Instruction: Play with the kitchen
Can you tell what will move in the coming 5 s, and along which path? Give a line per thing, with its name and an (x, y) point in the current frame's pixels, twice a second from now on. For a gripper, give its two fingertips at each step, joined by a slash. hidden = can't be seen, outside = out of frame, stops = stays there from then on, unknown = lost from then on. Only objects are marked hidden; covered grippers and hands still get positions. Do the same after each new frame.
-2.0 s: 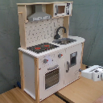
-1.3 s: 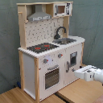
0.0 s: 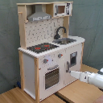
gripper: (70, 71)/(76, 72) (70, 72)/(76, 74) (71, 71)/(76, 74) (72, 69)/(76, 74) (72, 68)/(75, 74) (72, 65)/(74, 72) (70, 64)/(72, 72) (68, 63)/(69, 71) (66, 62)/(66, 71) (62, 64)/(63, 72) (61, 63)/(62, 71)

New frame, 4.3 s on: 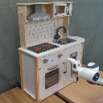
white toy oven door with window: (52, 79) (52, 79) (52, 79) (52, 79) (52, 79) (53, 80) (54, 81) (55, 82) (56, 82) (57, 83) (57, 84)
gripper: (63, 63)/(64, 72) (61, 64)/(62, 72) (60, 64)/(61, 71) (57, 63)/(57, 71) (56, 66)/(56, 66) (57, 67)/(57, 67) (59, 68)/(59, 68) (60, 69)/(60, 69) (61, 70)/(61, 70) (62, 71)/(62, 71) (63, 73)/(63, 73)

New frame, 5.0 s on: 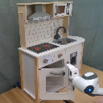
gripper: (63, 73)/(63, 73) (64, 74)/(64, 74) (65, 70)/(64, 79) (66, 71)/(65, 79) (68, 70)/(68, 79) (71, 66)/(70, 75) (72, 63)/(72, 72) (73, 59)/(74, 68) (74, 55)/(77, 63) (76, 51)/(79, 59) (77, 49)/(81, 56)

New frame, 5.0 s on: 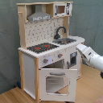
gripper: (77, 49)/(81, 56) (77, 48)/(83, 54) (77, 48)/(84, 53) (77, 48)/(85, 53) (77, 50)/(85, 54) (76, 52)/(84, 55) (74, 54)/(82, 57) (72, 57)/(80, 59) (69, 59)/(78, 61) (67, 62)/(75, 63) (65, 64)/(74, 66)

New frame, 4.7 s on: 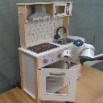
white toy oven door with window: (58, 85) (58, 85) (58, 85) (58, 85) (58, 85) (58, 85) (58, 85) (58, 86) (58, 88) (57, 90) (57, 90)
gripper: (66, 62)/(75, 64) (65, 64)/(74, 66) (65, 65)/(73, 66) (65, 67)/(73, 68) (69, 68)/(69, 68) (69, 71)/(69, 71) (68, 74)/(68, 74) (66, 76)/(66, 76) (66, 79)/(66, 79) (63, 75)/(63, 75) (63, 73)/(63, 73)

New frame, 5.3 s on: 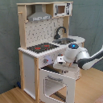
gripper: (59, 72)/(68, 73) (59, 70)/(68, 71) (59, 67)/(68, 68) (60, 64)/(69, 65) (60, 59)/(69, 61) (61, 57)/(70, 58) (61, 55)/(70, 56) (62, 54)/(70, 55) (62, 54)/(70, 54) (62, 54)/(69, 54) (62, 54)/(69, 54)

